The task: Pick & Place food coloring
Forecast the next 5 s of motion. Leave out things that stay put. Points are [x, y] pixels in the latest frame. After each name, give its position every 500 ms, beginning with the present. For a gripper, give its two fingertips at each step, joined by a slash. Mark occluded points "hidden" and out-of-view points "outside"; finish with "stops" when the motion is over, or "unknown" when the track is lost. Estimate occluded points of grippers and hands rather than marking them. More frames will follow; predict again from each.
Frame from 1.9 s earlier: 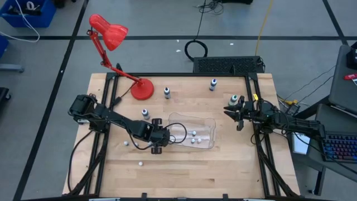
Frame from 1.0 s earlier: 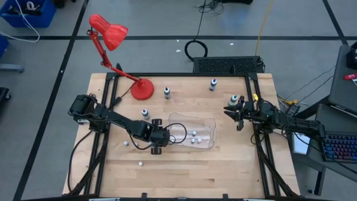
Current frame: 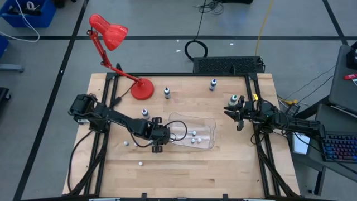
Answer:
robot's left gripper: [165, 132]/[165, 139] [164, 134]/[165, 140] [164, 134]/[165, 140] [164, 134]/[165, 140] [165, 136]/[165, 138] [164, 138]/[164, 140] [162, 138]/[162, 140] [163, 130]/[163, 132] [179, 120]/[179, 122] [183, 129]/[183, 131] [188, 130]/[188, 131]

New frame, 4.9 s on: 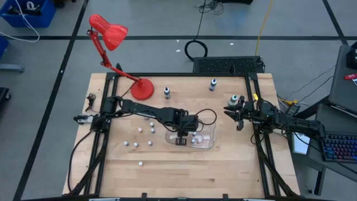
robot's left gripper: [188, 130]/[188, 131] [188, 130]/[188, 132] [187, 128]/[188, 134] [187, 125]/[187, 132] [174, 125]/[173, 134] [152, 121]/[156, 128] [150, 117]/[155, 121] [149, 119]/[155, 124] [150, 121]/[156, 126] stops

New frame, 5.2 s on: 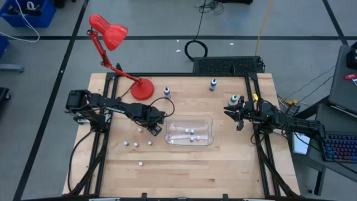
robot's left gripper: [149, 123]/[152, 126] [150, 123]/[153, 126] [150, 122]/[153, 125] [150, 123]/[153, 126] [151, 123]/[154, 126] [151, 123]/[154, 125] [154, 123]/[155, 125] [157, 118]/[158, 119] [172, 117]/[172, 119] [178, 125]/[179, 127] [179, 129]/[180, 131]

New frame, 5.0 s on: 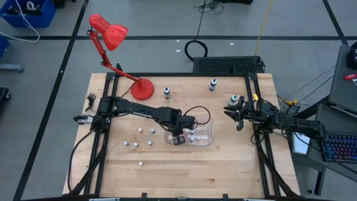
robot's left gripper: [179, 129]/[180, 131] [180, 128]/[180, 130] [179, 127]/[180, 129] [179, 127]/[180, 129] [179, 128]/[180, 130] [179, 133]/[180, 135] [179, 132]/[180, 136] [182, 127]/[183, 131] [160, 126]/[161, 131] [148, 138]/[149, 145] [148, 139]/[150, 147]

